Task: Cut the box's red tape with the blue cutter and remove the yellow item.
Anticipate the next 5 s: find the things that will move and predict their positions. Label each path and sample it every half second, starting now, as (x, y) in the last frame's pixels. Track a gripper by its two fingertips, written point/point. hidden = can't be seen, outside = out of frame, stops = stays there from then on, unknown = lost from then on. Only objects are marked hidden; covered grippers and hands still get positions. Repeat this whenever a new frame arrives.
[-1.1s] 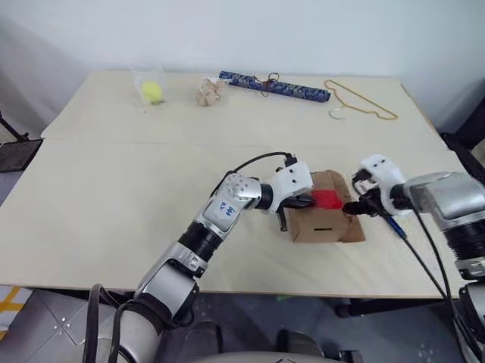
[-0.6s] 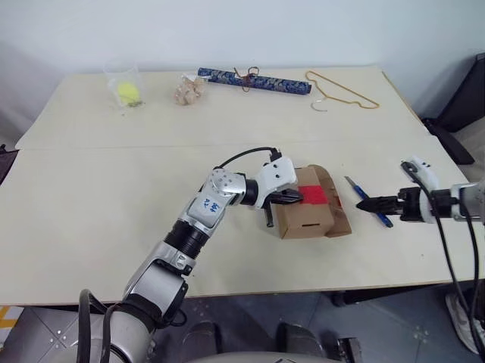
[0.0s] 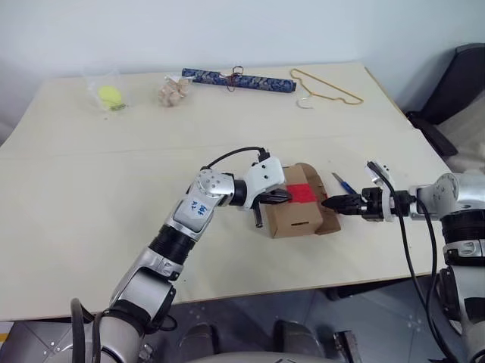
cardboard box with red tape: (299, 201) (289, 201) (282, 201) (311, 194) (332, 174) (330, 169) (327, 169) (324, 169) (324, 171) (332, 174) (328, 180)
left gripper: (293, 196)/(266, 223) (280, 197)/(255, 225) (273, 198)/(249, 226) (295, 196)/(270, 225) (304, 206)/(289, 229) (303, 194)/(289, 219) (306, 181)/(292, 199) (333, 172)/(311, 197) (321, 170)/(302, 196) (290, 181)/(277, 203) (270, 179)/(269, 202)
right gripper: (321, 203)/(322, 203) (299, 207)/(301, 206) (290, 207)/(292, 206) (317, 199)/(318, 197) (342, 172)/(345, 172) (343, 166)/(346, 166) (339, 163)/(343, 163) (330, 162)/(333, 161) (332, 165)/(335, 164) (364, 166)/(367, 165) (356, 173)/(365, 167)

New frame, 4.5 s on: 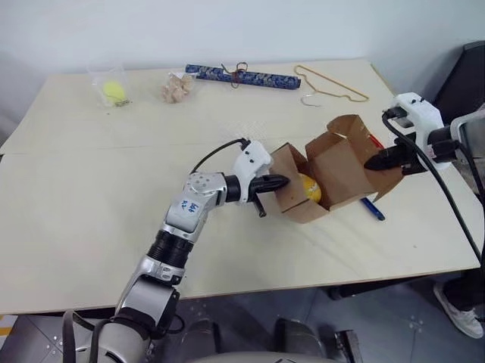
cardboard box with red tape: (332, 174) (328, 180) (325, 186) (326, 188) (328, 188) (331, 188) (336, 182) (341, 177) (342, 177) (343, 178) (330, 186)
yellow plush toy: (305, 190) (300, 197) (295, 204) (296, 205) (297, 205) (298, 204) (303, 196) (307, 185) (306, 185) (307, 188) (319, 134)
left gripper: (290, 181)/(277, 203) (270, 179)/(269, 202) (250, 177)/(261, 202) (249, 182)/(264, 209) (270, 190)/(284, 217) (290, 199)/(304, 226) (302, 195)/(310, 216) (312, 187)/(312, 201) (319, 165)/(323, 185) (310, 178)/(312, 188) (314, 121)/(320, 126)
right gripper: (364, 166)/(367, 165) (356, 173)/(365, 167) (349, 181)/(364, 168) (361, 179)/(375, 176) (372, 181)/(377, 202) (383, 184)/(379, 227) (388, 185)/(380, 232) (389, 187)/(379, 231) (388, 189)/(378, 233) (386, 191)/(377, 234) (386, 178)/(371, 220)

